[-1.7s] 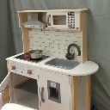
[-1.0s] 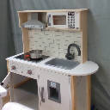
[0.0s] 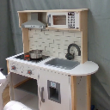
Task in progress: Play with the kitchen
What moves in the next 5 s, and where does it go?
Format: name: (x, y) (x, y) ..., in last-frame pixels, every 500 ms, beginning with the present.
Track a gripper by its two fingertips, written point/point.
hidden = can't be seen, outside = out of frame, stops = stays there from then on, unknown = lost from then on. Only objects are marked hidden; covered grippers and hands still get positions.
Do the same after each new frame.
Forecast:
gripper: (3, 69)/(9, 75) (1, 61)/(6, 67) (2, 54)/(6, 61) (8, 49)/(12, 57) (13, 44)/(16, 52) (16, 42)/(18, 50) (17, 40)/(19, 49) (18, 39)/(19, 48) (21, 41)/(20, 50) (25, 43)/(22, 52) (27, 44)/(24, 52)

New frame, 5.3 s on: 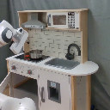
small steel pot: (36, 54) (36, 54) (36, 54) (36, 54) (36, 54) (36, 54) (36, 54) (36, 54) (36, 54) (39, 54) (44, 53)
gripper: (29, 44)/(25, 52) (30, 44)/(26, 52) (31, 46)/(26, 52) (32, 47)/(27, 53) (33, 49)/(28, 55) (34, 53)/(28, 58) (34, 55)/(28, 59) (36, 55)/(30, 59) (33, 57)/(33, 57) (34, 56)/(34, 56) (40, 55)/(40, 55)

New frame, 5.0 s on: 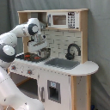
small steel pot: (44, 53) (47, 53) (48, 55) (49, 58) (50, 60) (56, 58) (60, 61) (62, 64) (63, 65) (62, 65) (62, 65)
gripper: (40, 55)/(40, 55) (43, 56)/(43, 56) (43, 57)/(43, 57) (43, 60)/(43, 60) (45, 63)/(45, 63) (50, 62)/(50, 62) (55, 64)/(55, 64) (58, 68)/(58, 68) (61, 67)/(55, 71) (62, 65)/(56, 70) (60, 60)/(54, 65)

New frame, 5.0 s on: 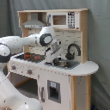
gripper: (60, 60)/(54, 65) (58, 56)/(52, 61) (54, 52)/(48, 57) (47, 45)/(42, 51) (38, 44)/(33, 50) (29, 43)/(25, 50) (21, 44)/(17, 51) (13, 44)/(11, 52) (5, 46)/(3, 53) outside outside

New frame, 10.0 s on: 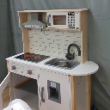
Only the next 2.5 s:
white oven door with window: (5, 96) (5, 96) (5, 96) (6, 96) (10, 97) (18, 96)
gripper: outside outside outside outside/(2, 96) (7, 89)/(9, 99) (19, 87)/(20, 97)

